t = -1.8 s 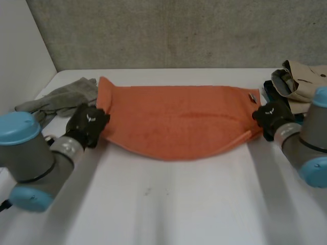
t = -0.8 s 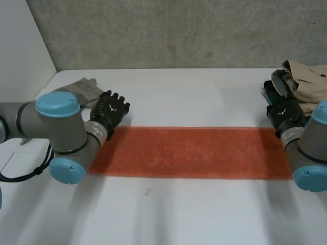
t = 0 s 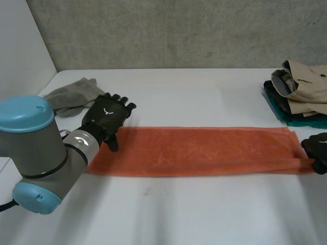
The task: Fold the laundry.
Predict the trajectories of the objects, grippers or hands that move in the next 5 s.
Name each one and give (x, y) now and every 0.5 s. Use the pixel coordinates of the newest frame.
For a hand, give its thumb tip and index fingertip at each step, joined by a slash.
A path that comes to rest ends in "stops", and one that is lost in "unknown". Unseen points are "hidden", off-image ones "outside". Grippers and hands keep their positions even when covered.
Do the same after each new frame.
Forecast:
orange towel: (192, 152) (217, 159) (163, 158) (162, 161) (160, 163) (160, 163) (160, 163) (157, 164) (155, 167) (153, 167) (152, 167)
left robot hand: (114, 150)/(134, 106) (108, 139)/(128, 91) (88, 138)/(102, 89) (94, 134)/(108, 84) (100, 130)/(114, 78) (130, 153)/(144, 113) (149, 167)/(161, 137) (144, 164)/(155, 131) (143, 172)/(158, 125) (139, 154)/(155, 104) (156, 149)/(185, 97)
right robot hand: (315, 166)/(303, 146) (312, 125)/(301, 106) (115, 166)/(107, 153) (132, 179)/(113, 155) (150, 191)/(118, 157) (186, 176)/(163, 133) (209, 157)/(195, 111) (200, 159)/(185, 115) (181, 180)/(165, 140) (181, 181)/(161, 138) (173, 190)/(150, 150)

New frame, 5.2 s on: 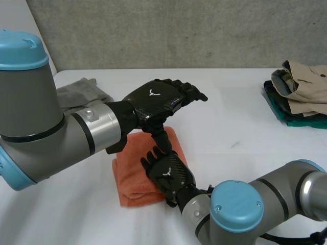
orange towel: (152, 167) (146, 158) (228, 85) (305, 32) (307, 59) (308, 75) stops
grey towel: (62, 105) (62, 105) (62, 105) (62, 105) (62, 105) (63, 103) (66, 98) (68, 93) (118, 113) (178, 160) (178, 160)
left robot hand: (168, 152)/(206, 99) (165, 146)/(201, 94) (158, 127)/(191, 72) (160, 121)/(193, 62) (166, 123)/(201, 63) (153, 118)/(185, 63) (114, 99)/(134, 62) (75, 81)/(82, 60) (96, 99)/(107, 70) (113, 157)/(131, 111) (104, 192)/(123, 146)
right robot hand: (166, 197)/(143, 160) (155, 175)/(142, 152) (244, 90)/(236, 73) (324, 30)/(321, 16) outside outside outside (249, 173)/(220, 130) (254, 167)/(228, 121) (254, 170)/(228, 122) (223, 167)/(200, 137)

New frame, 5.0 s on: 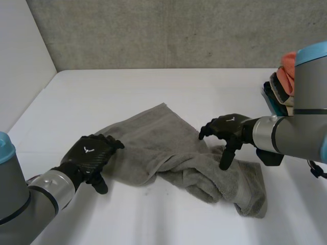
grey towel: (178, 160) (179, 153) (172, 137) (185, 144) (151, 128) (137, 105) (153, 98) (169, 99) (178, 118) (165, 92) (174, 111)
left robot hand: (104, 192)/(123, 146) (103, 184)/(122, 139) (113, 166)/(121, 144) (86, 116)/(88, 102) (78, 59)/(80, 47) (75, 33)/(78, 21) (75, 57)/(78, 43) (80, 83)/(84, 68) (100, 110)/(104, 94) (99, 99)/(105, 86) (100, 109)/(104, 97)
right robot hand: (223, 167)/(200, 137) (215, 144)/(202, 128) (200, 95)/(192, 82) (245, 108)/(232, 97) (252, 75)/(242, 52) (245, 46)/(237, 19) (234, 59)/(225, 38) (227, 74)/(217, 58) (234, 97)/(224, 83) (228, 109)/(218, 98) (233, 117)/(224, 106)

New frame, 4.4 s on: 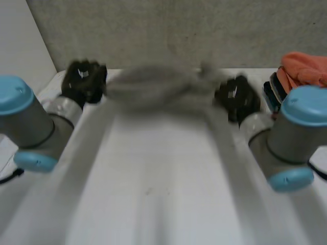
grey towel: (163, 88) (172, 107) (181, 126) (180, 104) (178, 112) (172, 82) (167, 117) (163, 122) (163, 122) (166, 120) (170, 158)
left robot hand: (99, 97)/(105, 84) (100, 107)/(104, 95) (100, 117)/(103, 105) (83, 89)/(85, 75) (91, 90)/(95, 76) (90, 98)/(95, 84) (92, 144)/(98, 129) (79, 163)/(88, 144) (91, 164)/(102, 147) (93, 150)/(100, 139) (78, 187)/(88, 172)
right robot hand: (227, 107)/(217, 97) (232, 115)/(223, 104) (236, 124)/(229, 112) (293, 78)/(282, 64) (275, 74)/(267, 59) (257, 84)/(250, 68) (250, 129)/(243, 112) (253, 134)/(246, 117) (253, 135)/(246, 119) (253, 135)/(246, 119) (275, 170)/(262, 157)

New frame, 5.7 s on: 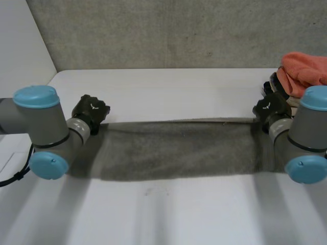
grey towel: (181, 149) (181, 150) (193, 152) (203, 154) (165, 158) (165, 160) (155, 162) (156, 163) (155, 163) (154, 162) (148, 158)
left robot hand: (97, 129)/(107, 113) (94, 141)/(109, 101) (102, 156)/(117, 113) (87, 143)/(101, 95) (92, 136)/(104, 85) (102, 142)/(116, 91) (117, 144)/(128, 94) (146, 155)/(158, 108) (135, 160)/(153, 112) (167, 150)/(206, 95) (165, 147)/(205, 97)
right robot hand: (263, 127)/(255, 112) (273, 159)/(256, 120) (306, 155)/(295, 136) (235, 112)/(219, 94) (176, 165)/(146, 126) (189, 177)/(176, 159) (153, 174)/(138, 144) (190, 160)/(172, 113) (189, 168)/(167, 125) (168, 190)/(144, 154) (162, 178)/(141, 147)

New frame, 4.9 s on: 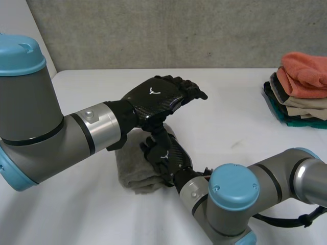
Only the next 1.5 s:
grey towel: (149, 159) (145, 156) (210, 87) (249, 46)
left robot hand: (167, 148)/(206, 97) (160, 144)/(201, 97) (157, 133)/(193, 81) (154, 126)/(189, 70)
right robot hand: (163, 180)/(142, 146) (156, 172)/(138, 150) (224, 90)/(212, 69) (266, 41)/(257, 20)

